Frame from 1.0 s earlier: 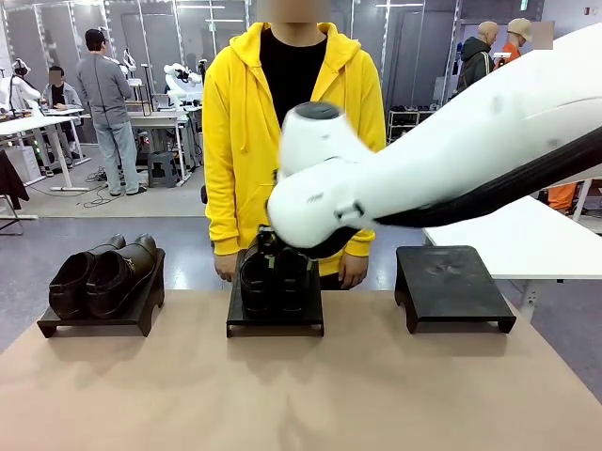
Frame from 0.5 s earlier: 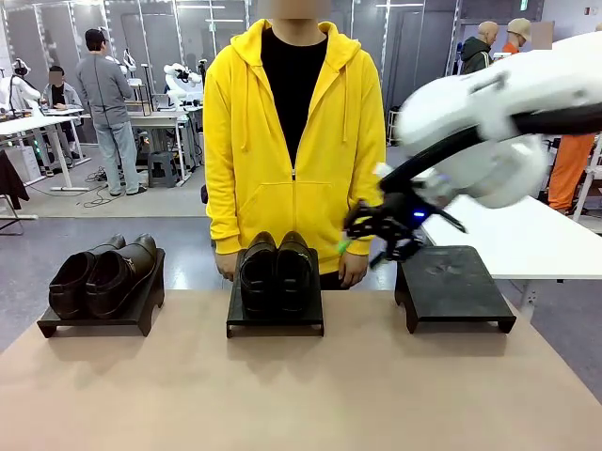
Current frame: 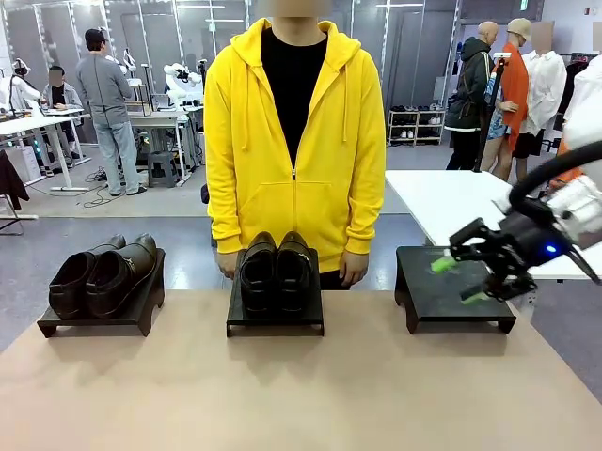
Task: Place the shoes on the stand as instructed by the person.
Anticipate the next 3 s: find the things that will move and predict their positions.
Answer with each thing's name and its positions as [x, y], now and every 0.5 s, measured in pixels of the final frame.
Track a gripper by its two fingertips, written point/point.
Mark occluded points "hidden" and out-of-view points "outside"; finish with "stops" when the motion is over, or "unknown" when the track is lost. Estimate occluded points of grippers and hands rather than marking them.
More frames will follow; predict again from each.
robot's right gripper: [463, 300]/[437, 272] [472, 307]/[446, 278] [480, 303]/[456, 272] [582, 315]/[573, 274] [597, 329]/[600, 287] stops

